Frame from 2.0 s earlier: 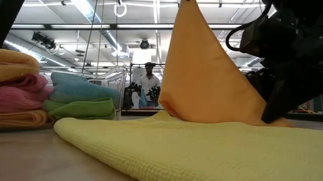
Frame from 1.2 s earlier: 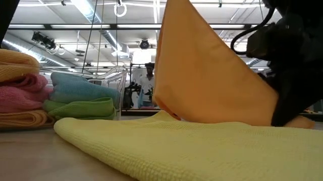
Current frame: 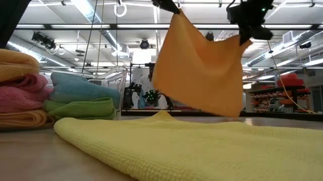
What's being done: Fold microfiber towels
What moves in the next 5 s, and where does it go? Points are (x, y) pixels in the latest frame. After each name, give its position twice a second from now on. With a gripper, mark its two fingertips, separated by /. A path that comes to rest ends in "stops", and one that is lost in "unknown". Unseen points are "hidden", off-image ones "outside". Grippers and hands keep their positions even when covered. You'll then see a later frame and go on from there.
orange microfiber towel: (201, 69) (207, 90) (235, 92) (288, 90) (294, 94) (296, 96) (295, 95) (288, 97) (275, 103) (272, 105) (272, 105)
robot's left gripper: (181, 14)/(181, 14) (178, 43)/(178, 42) (182, 10)/(181, 8) outside (207, 35)/(205, 35) (210, 89)/(203, 99) (217, 107)/(209, 119) (192, 88)/(192, 88) (174, 103)/(171, 106) (193, 89)/(180, 96) (203, 115)/(195, 123)
robot's right gripper: (240, 45)/(239, 45) (253, 70)/(253, 70) (303, 48)/(302, 48) outside outside (319, 23)/(318, 23) (317, 22)/(317, 22) (311, 29)/(311, 30) (309, 73)/(308, 73) (308, 72)/(307, 72) (305, 71)/(305, 71)

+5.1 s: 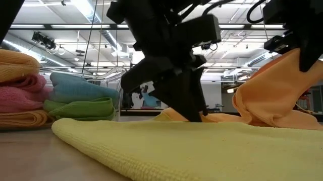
orange microfiber towel: (272, 105) (272, 104) (249, 90) (225, 75) (206, 67) (208, 78) (221, 95) (217, 95) (223, 88) (222, 97) (226, 97)
robot's left gripper: (205, 114)/(199, 122) (204, 121)/(203, 121) (188, 37)/(187, 37) (179, 9)/(179, 9) outside (181, 20)/(181, 19) (175, 14)/(174, 12) (162, 17)/(161, 15) outside (215, 16)/(215, 15) (232, 27)/(232, 26)
robot's right gripper: (305, 71)/(304, 71) (304, 70)/(304, 71) (304, 50)/(303, 50) (268, 30)/(268, 30) (247, 22)/(247, 22) (277, 66)/(276, 66) outside outside outside (264, 42)/(253, 51) (243, 42)/(237, 52)

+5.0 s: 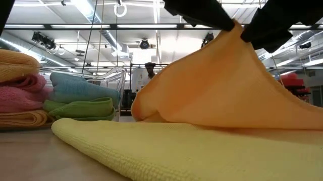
orange microfiber towel: (226, 97) (233, 98) (246, 103) (255, 106) (256, 103) (249, 91) (232, 77) (236, 84) (247, 98) (256, 109) (260, 114)
robot's left gripper: (232, 27)/(232, 26) (231, 28)/(231, 27) (176, 97)/(167, 101) (160, 107)/(152, 113) (156, 104)/(156, 104) (149, 77)/(149, 77) (117, 55)/(116, 55) (138, 48)/(137, 48) (173, 82)/(173, 82) (203, 100)/(203, 101) (211, 109)/(211, 110)
robot's right gripper: (243, 42)/(237, 52) (232, 52)/(232, 53) (258, 69)/(257, 70) (286, 72)/(286, 72) (287, 73)/(287, 73) (314, 46)/(313, 46) outside outside (314, 55)/(313, 55) outside outside

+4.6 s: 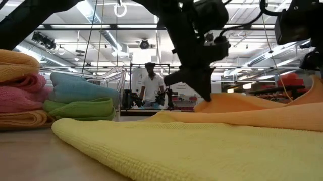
orange microfiber towel: (257, 112) (261, 114) (262, 116) (262, 116) (262, 116) (262, 116) (262, 116) (262, 115) (263, 115) (268, 115) (276, 116)
robot's left gripper: (209, 100)/(208, 101) (214, 110)/(212, 111) (224, 111)/(221, 115) (226, 109)/(222, 114) (216, 108)/(212, 112) (210, 111)/(206, 115) (212, 111)/(209, 114) (212, 115)/(212, 115) (220, 108)/(220, 108) (225, 107)/(225, 107) (229, 104)/(228, 104)
robot's right gripper: outside outside outside outside/(317, 97) (318, 111)/(316, 111) (317, 109)/(317, 109) (315, 108)/(315, 108) (313, 107)/(313, 107) outside outside outside

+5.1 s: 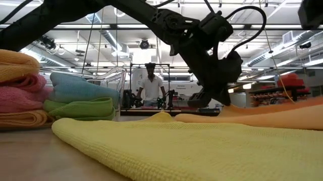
orange microfiber towel: (278, 116) (278, 117) (279, 118) (279, 118) (279, 119) (279, 119) (279, 119) (284, 119) (296, 120) (308, 121) (316, 122)
robot's left gripper: (229, 104)/(229, 105) (232, 105)/(231, 105) (235, 100)/(233, 104) (239, 95)/(238, 99) (246, 98)/(245, 101) (263, 99)/(262, 102) (263, 99)/(262, 101) (268, 95)/(269, 96) (268, 95)/(269, 96) (267, 97)/(267, 98) (270, 114)/(271, 116)

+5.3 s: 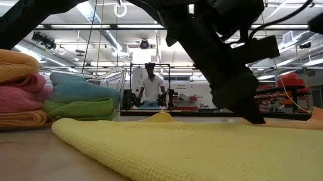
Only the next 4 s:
orange microfiber towel: (316, 122) (318, 123) (313, 120) (308, 111) (293, 112) (289, 114) (287, 116) stops
robot's left gripper: (265, 125)/(265, 125) (268, 129)/(268, 129) (258, 100)/(258, 100) (248, 91)/(248, 92) (234, 80)/(235, 81) (237, 81)/(237, 82) (243, 77)/(244, 77) (244, 76)/(245, 76) (242, 78)/(243, 79)
robot's right gripper: outside outside outside (303, 83)/(303, 83) (285, 103)/(284, 103) (279, 112)/(277, 112) (281, 116)/(274, 115) (283, 88)/(266, 88) (302, 113)/(296, 116)

